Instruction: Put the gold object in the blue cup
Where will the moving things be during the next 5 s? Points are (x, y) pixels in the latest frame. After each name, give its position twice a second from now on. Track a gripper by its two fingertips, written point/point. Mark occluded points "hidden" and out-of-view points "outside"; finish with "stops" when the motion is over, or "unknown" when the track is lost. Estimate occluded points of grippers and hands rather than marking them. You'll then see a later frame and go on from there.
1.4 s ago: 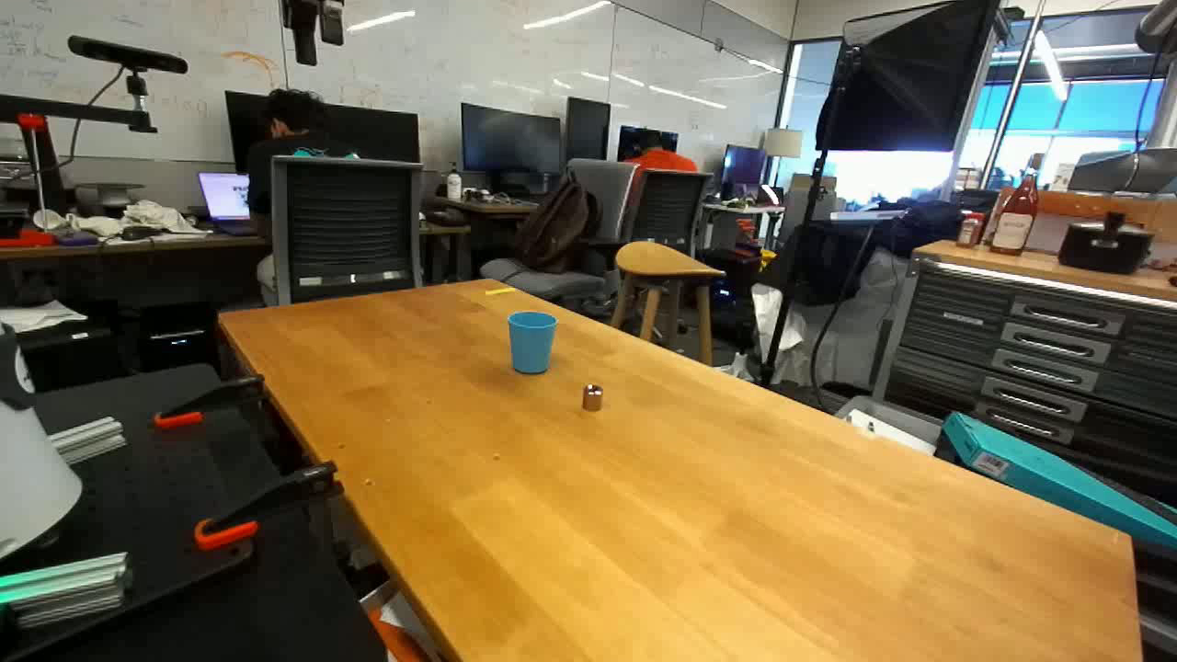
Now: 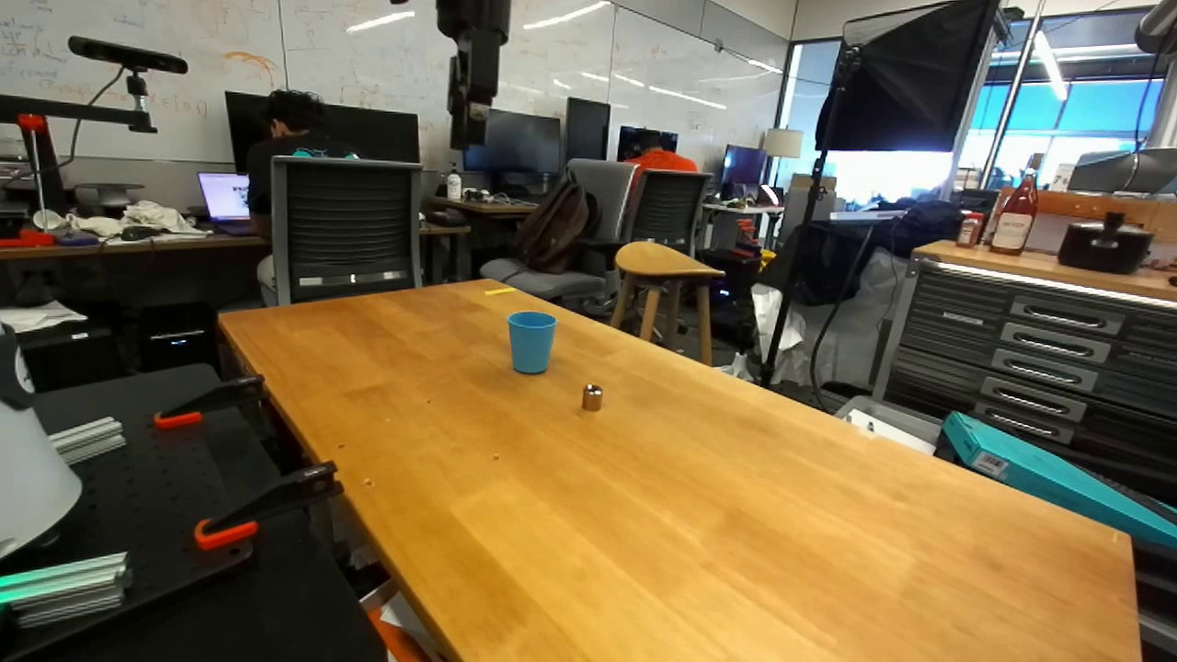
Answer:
small gold cylinder: (592, 397) (592, 397) (592, 397) (592, 397) (592, 397) (592, 397) (592, 397) (590, 396) (586, 339) (573, 286) (543, 294)
gripper: (478, 146)/(464, 152) (558, 264)/(549, 253) (554, 303)/(547, 290) (574, 340)/(570, 325) (575, 383)/(574, 365) (577, 414)/(580, 394) (597, 414)/(600, 399) (592, 411)/(595, 403) (599, 360)/(601, 353) (566, 279)/(568, 273) (529, 277)/(530, 270)

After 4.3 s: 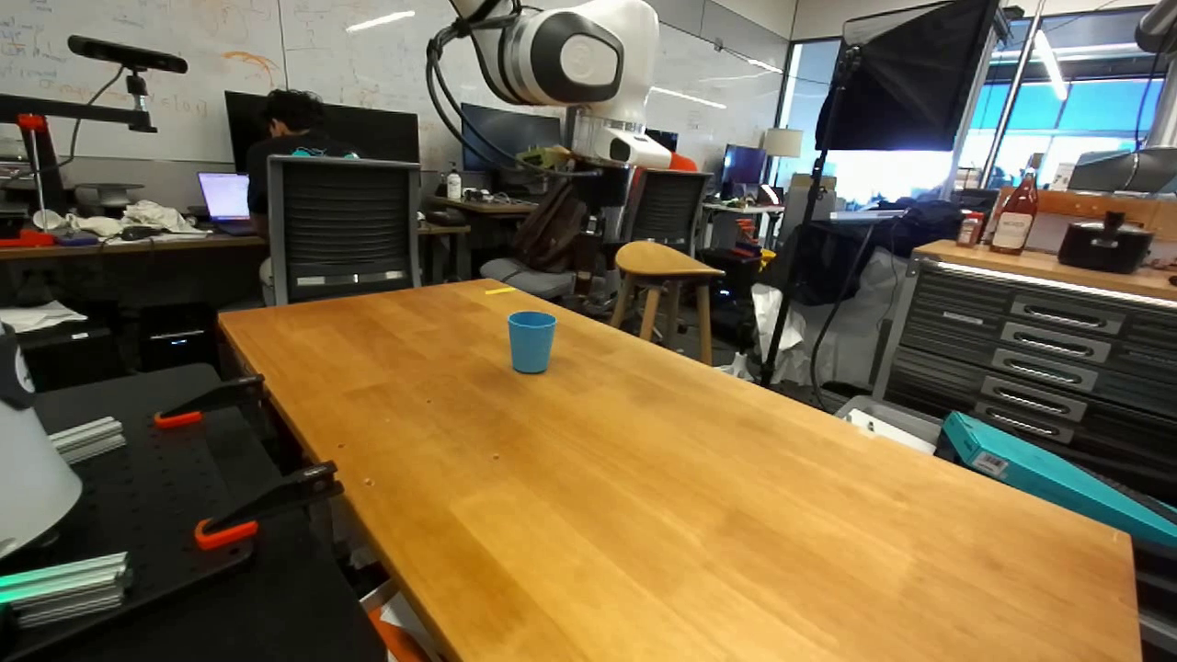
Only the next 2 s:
small gold cylinder: (583, 283) (553, 291) (523, 299) hidden hidden
gripper: (584, 296)/(585, 291) (539, 269)/(541, 263) (520, 304)/(521, 297) (531, 329)/(532, 321) (546, 331)/(549, 316)

